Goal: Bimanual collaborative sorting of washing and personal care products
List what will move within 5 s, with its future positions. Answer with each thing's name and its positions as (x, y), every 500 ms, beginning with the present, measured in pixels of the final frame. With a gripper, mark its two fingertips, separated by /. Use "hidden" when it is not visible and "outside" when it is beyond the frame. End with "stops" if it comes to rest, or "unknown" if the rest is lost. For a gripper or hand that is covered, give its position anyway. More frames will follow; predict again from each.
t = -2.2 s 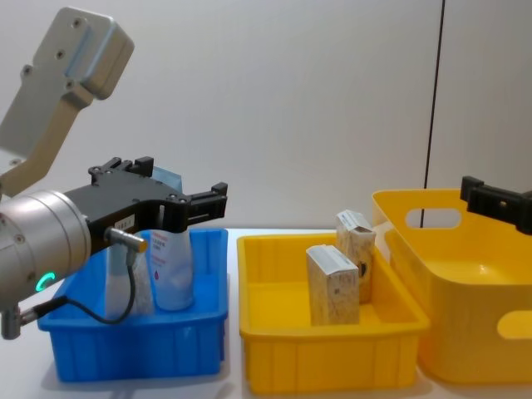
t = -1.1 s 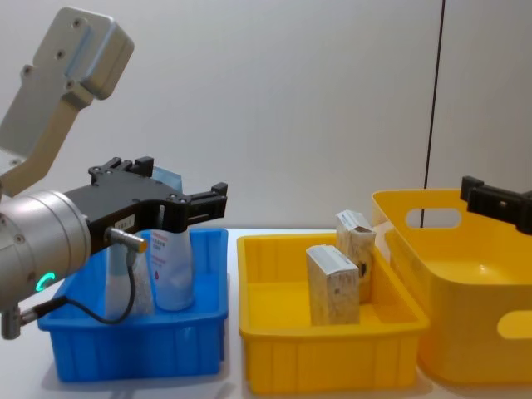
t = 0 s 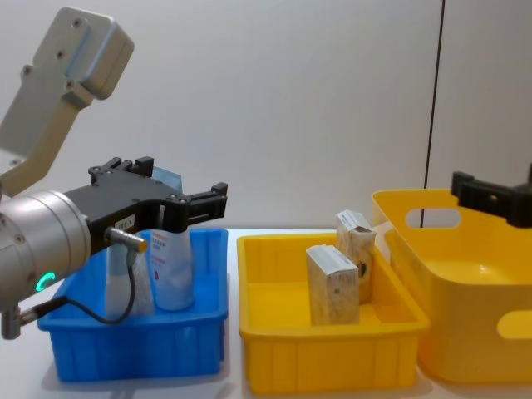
right gripper: (456, 186)/(530, 176) (395, 157)/(450, 155) (338, 163)/(382, 154) (309, 193)/(342, 176) (300, 223)/(329, 202) (302, 247)/(329, 224) (307, 266)/(333, 242) (303, 273)/(329, 249) (299, 280)/(325, 255) (302, 284)/(324, 262) (313, 282)/(325, 266)

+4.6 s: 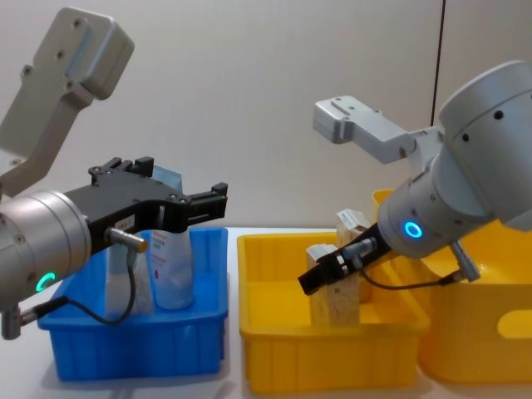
beige patterned carton: (333, 288) (332, 288) (323, 268) (314, 249) (305, 229) (348, 155) (391, 81) (448, 126) (465, 151) (458, 188) (463, 264)
right gripper: (303, 285)/(323, 263) (316, 281)/(325, 266) (308, 259)/(318, 246) (299, 237)/(311, 225) (291, 215)/(303, 204) (334, 140)/(345, 130) (377, 66)/(387, 55) (434, 110)/(446, 99) (453, 135)/(466, 123) (446, 144)/(464, 130) (436, 149)/(467, 130)

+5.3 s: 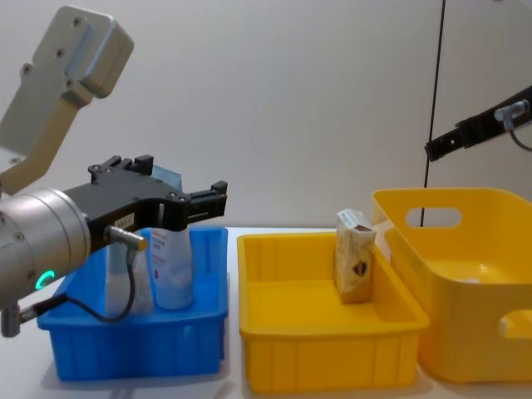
left gripper: (147, 165)/(222, 198) (117, 101)/(197, 138) (67, 112)/(150, 144) (54, 183)/(132, 205) (73, 226)/(149, 245) (87, 251)/(161, 271) (94, 260)/(167, 282) (93, 252)/(167, 276) (95, 245)/(168, 270) (108, 241)/(170, 262) (124, 243)/(158, 254)

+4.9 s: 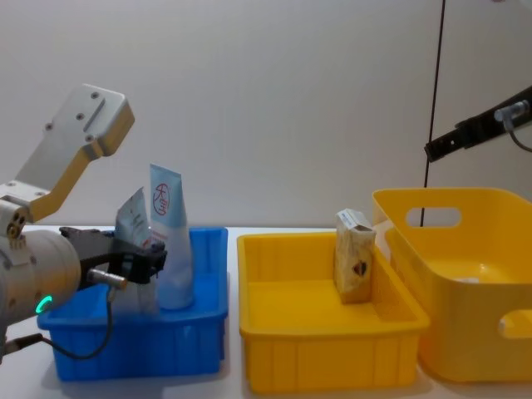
light blue and white tube: (135, 263) (137, 262) (136, 262) (135, 258) (133, 248) (135, 195) (140, 113) (181, 25) (232, 7) (240, 9) (246, 11)
left gripper: (122, 243)/(160, 254) (129, 244)/(153, 252) (130, 244)/(152, 251) (130, 240)/(151, 246) (127, 228)/(149, 234) (129, 171)/(151, 177) (135, 86)/(155, 91) outside outside outside outside
right gripper: (429, 152)/(467, 131) (429, 152)/(467, 131) (429, 152)/(467, 131) (429, 152)/(467, 131) (429, 152)/(467, 131) (429, 152)/(467, 131) (429, 152)/(467, 131) (408, 146)/(444, 125) (369, 135)/(408, 113) (328, 118)/(361, 90) (287, 101)/(314, 68)

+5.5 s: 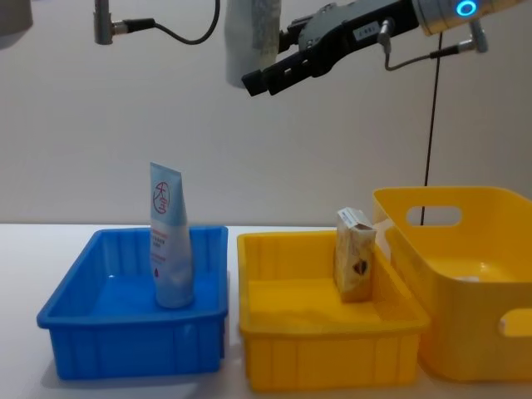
light blue and white tube: (253, 13) (250, 16) (242, 19) (232, 18) (229, 16) (229, 15) (229, 13) (239, 13) (314, 17) (388, 35) (432, 64)
right gripper: (246, 85)/(268, 46) (236, 81)/(258, 41) (213, 58)/(240, 27) (202, 38)/(230, 18) (203, 30)/(226, 17) (203, 27)/(223, 18) (205, 24)/(223, 17) (213, 24)/(232, 17) (289, 34)/(308, 25) (365, 58)/(384, 48) (416, 92)/(433, 82)

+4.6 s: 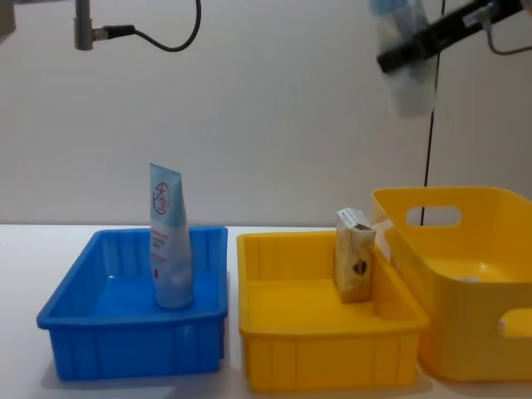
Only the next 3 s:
light blue and white tube: (403, 38) (437, 73) (459, 111) (470, 127) (475, 135) (473, 194) (467, 274)
right gripper: (381, 63)/(399, 53) (421, 101)/(439, 91) (446, 141)/(464, 131) (460, 155)/(478, 146) (464, 158)/(484, 148) (464, 160)/(488, 152) (461, 161)/(489, 155)

